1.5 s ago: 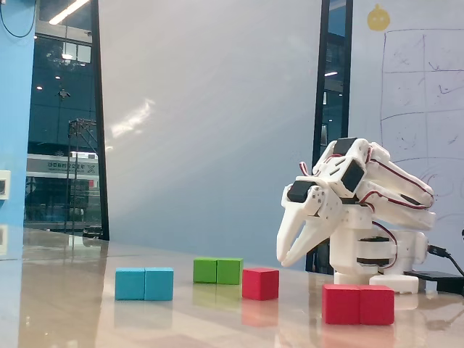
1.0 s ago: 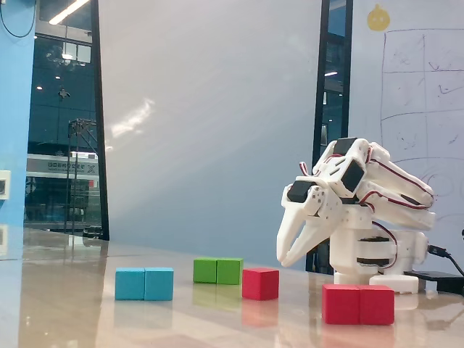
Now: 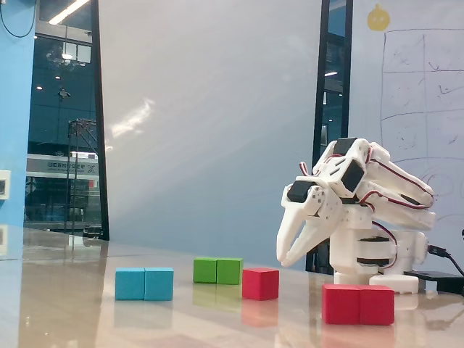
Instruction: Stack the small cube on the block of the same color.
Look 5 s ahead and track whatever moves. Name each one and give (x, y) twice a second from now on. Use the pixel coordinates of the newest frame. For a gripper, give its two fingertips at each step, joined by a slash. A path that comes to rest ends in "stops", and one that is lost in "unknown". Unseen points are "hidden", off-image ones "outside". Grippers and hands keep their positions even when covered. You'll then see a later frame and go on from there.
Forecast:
gripper: (284, 263)/(284, 263) (284, 263)/(284, 263) (284, 263)/(284, 263) (284, 259)/(284, 259) (270, 208)/(270, 208) (261, 224)/(261, 224) (266, 242)/(266, 242) (266, 245)/(252, 243) (275, 259)/(252, 260) (281, 265)/(259, 268) (277, 262)/(256, 264)

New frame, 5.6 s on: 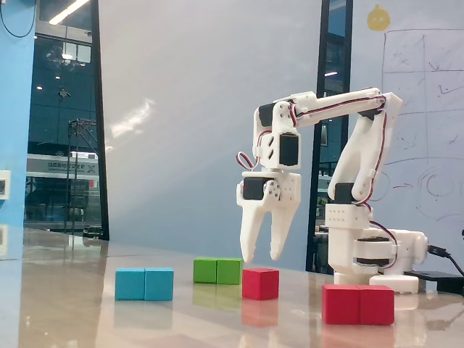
small red cube: (260, 283) (260, 283) (260, 283) (260, 283) (261, 283) (265, 283) (265, 283) (233, 239) (258, 161) (341, 180) (349, 219)
gripper: (273, 261)/(250, 263) (274, 262)/(240, 264) (266, 273)/(229, 275) (274, 281)/(238, 286) (277, 283)/(245, 288) (275, 288)/(259, 290) (274, 288)/(257, 289) (242, 251)/(226, 244) (259, 175)/(251, 159) (341, 193)/(344, 181) (353, 237)/(357, 234)

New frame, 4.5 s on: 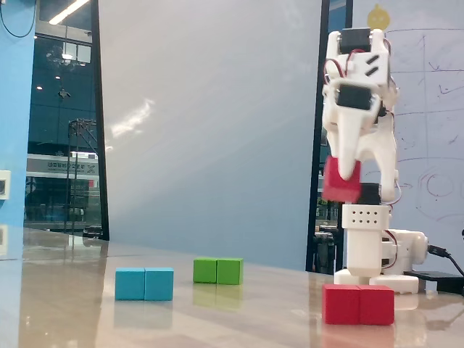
small red cube: (341, 180) (349, 219) (353, 248) (352, 261) (352, 261) (352, 261) (350, 267) (349, 271) stops
gripper: (341, 193)/(344, 181) (353, 237)/(357, 234) (352, 257)/(357, 257) (352, 267)/(357, 269) (352, 267)/(356, 268) (352, 267)/(356, 268) (351, 267)/(358, 269) (352, 266)/(361, 268) (324, 264)/(322, 265) (246, 256)/(219, 255) (248, 258)/(217, 262)

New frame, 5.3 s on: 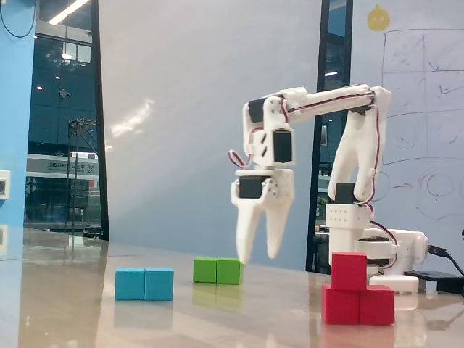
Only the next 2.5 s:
gripper: (270, 259)/(243, 264) (278, 272)/(278, 272) (278, 271)/(278, 271) (281, 263)/(281, 263) stops

